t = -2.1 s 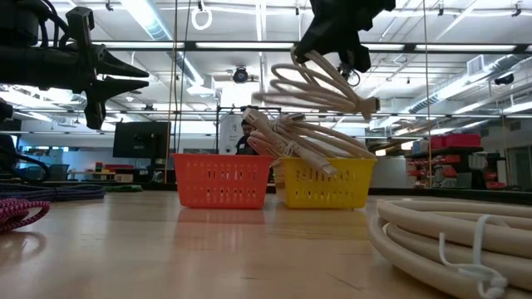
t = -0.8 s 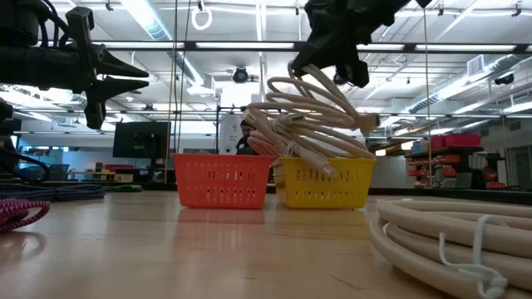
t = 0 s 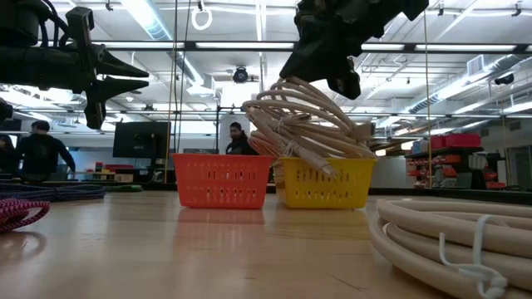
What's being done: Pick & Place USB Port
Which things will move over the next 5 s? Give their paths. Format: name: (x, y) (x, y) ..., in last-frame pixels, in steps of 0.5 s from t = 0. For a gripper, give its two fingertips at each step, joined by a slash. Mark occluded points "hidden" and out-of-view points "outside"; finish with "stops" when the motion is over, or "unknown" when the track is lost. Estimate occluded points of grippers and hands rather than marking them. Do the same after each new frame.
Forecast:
coiled beige cable with white tie: (470, 247) (470, 247) (470, 247) (470, 247) (470, 247) (470, 247) (470, 247) (443, 247) (444, 245) (462, 220) (465, 184)
robot's right gripper: (283, 77)/(287, 86) (273, 65)/(279, 80) (343, 110)/(349, 118) (400, 83)/(404, 93) (437, 75)/(441, 92) (493, 154)/(501, 172) outside (504, 214)/(514, 229) outside outside (526, 181)/(526, 181)

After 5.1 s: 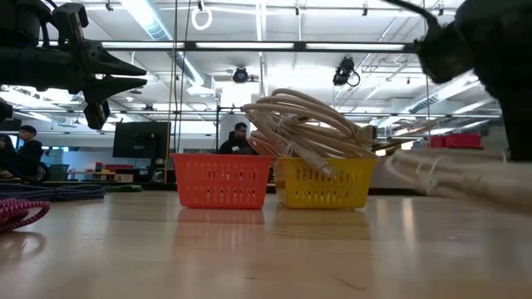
coiled beige cable with white tie: (465, 177) (418, 98) (370, 39) (321, 60) (309, 71) (307, 81) (304, 90) (305, 97) (310, 100) stops
robot's left gripper: (146, 83)/(145, 76) (146, 84)/(145, 76) (147, 86)/(147, 78) (147, 85)/(147, 78) (147, 85)/(147, 78) (147, 85)/(147, 78) (147, 85)/(147, 78) (147, 85)/(147, 78) (147, 85)/(147, 78) (147, 85)/(147, 78) (144, 108)/(145, 103)
robot's right gripper: (523, 165)/(523, 165) (466, 80)/(466, 80) (375, 34)/(375, 34) (332, 66)/(332, 66) (327, 85)/(327, 85) (330, 91)/(330, 91) (325, 103)/(325, 103) (324, 101)/(327, 105) (321, 102)/(324, 106) (318, 101)/(322, 106) (307, 98)/(311, 101)

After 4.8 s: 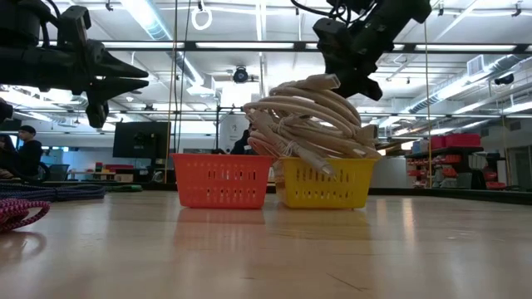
green braided cable: (106, 189) (106, 189) (106, 189) (106, 189) (106, 189) (106, 189) (106, 189) (104, 189) (103, 189) (108, 187) (126, 171)
robot's left gripper: (147, 87)/(147, 80) (125, 107)/(127, 106) (125, 113)/(127, 113) (110, 150)/(116, 150) (110, 164)/(117, 165) (106, 177)/(113, 180) (105, 178)/(110, 180) (94, 185)/(98, 189) (80, 180)/(83, 185) (75, 188)/(75, 188) (107, 170)/(107, 170)
robot's right gripper: (317, 105)/(320, 109) (300, 88)/(303, 93) (300, 86)/(302, 91) (300, 82)/(303, 87) (300, 78)/(303, 84) (307, 46)/(309, 53) (320, 8)/(321, 16) outside/(326, 5) stops

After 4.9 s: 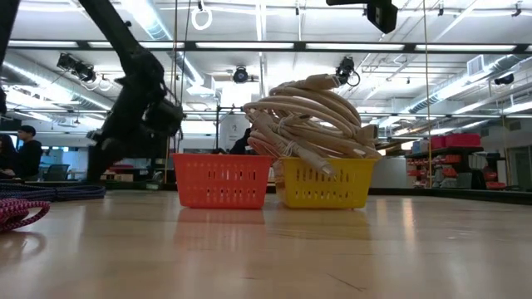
green braided cable: (115, 185) (172, 116) (195, 95) (206, 104) (214, 118) (217, 140) (219, 157) (220, 172) (221, 184) stops
robot's left gripper: (92, 180)/(92, 180) (154, 115)/(154, 115) (177, 94)/(177, 94) (207, 99)/(207, 99) (213, 110)/(213, 110) (220, 116)/(224, 110) (221, 114)/(228, 100) (182, 122)/(190, 112) (70, 149)/(80, 144) (47, 163)/(66, 159) (36, 195)/(57, 194)
robot's right gripper: outside/(329, 2) (324, 7)/(325, 14) outside/(331, 5) outside outside outside outside outside/(353, 1) outside/(352, 5) stops

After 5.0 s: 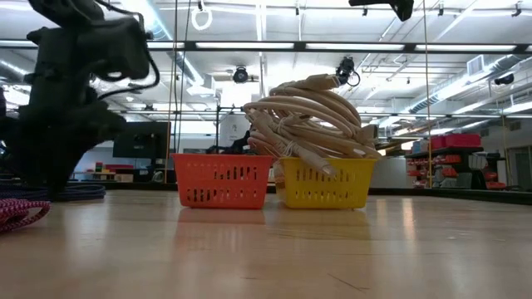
dark blue braided cable: (48, 193) (55, 191) (115, 121) (175, 103) (219, 109) (216, 122) (220, 121) (222, 135) (223, 149) (224, 164) (224, 164)
robot's left gripper: (36, 195)/(57, 194) (30, 207)/(32, 208) (124, 127)/(126, 125) (184, 86)/(186, 84) (226, 109)/(228, 107) (225, 123)/(227, 121) (228, 124)/(232, 120) (226, 126)/(236, 115) (209, 118)/(220, 99) (137, 96)/(152, 79) outside/(4, 88)

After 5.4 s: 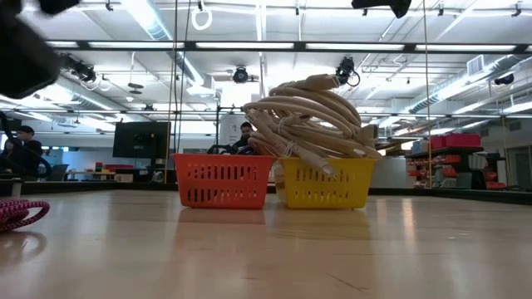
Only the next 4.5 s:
pink braided cable: (13, 214) (20, 215) (27, 217) (55, 161) (88, 91) (174, 92) (205, 116) (226, 144) (238, 154) (238, 154)
robot's left gripper: outside outside outside outside (123, 99)/(126, 97) (180, 90)/(182, 89) (206, 115)/(208, 114) (237, 143)/(239, 141) (232, 153)/(248, 143) (231, 129)/(248, 116)

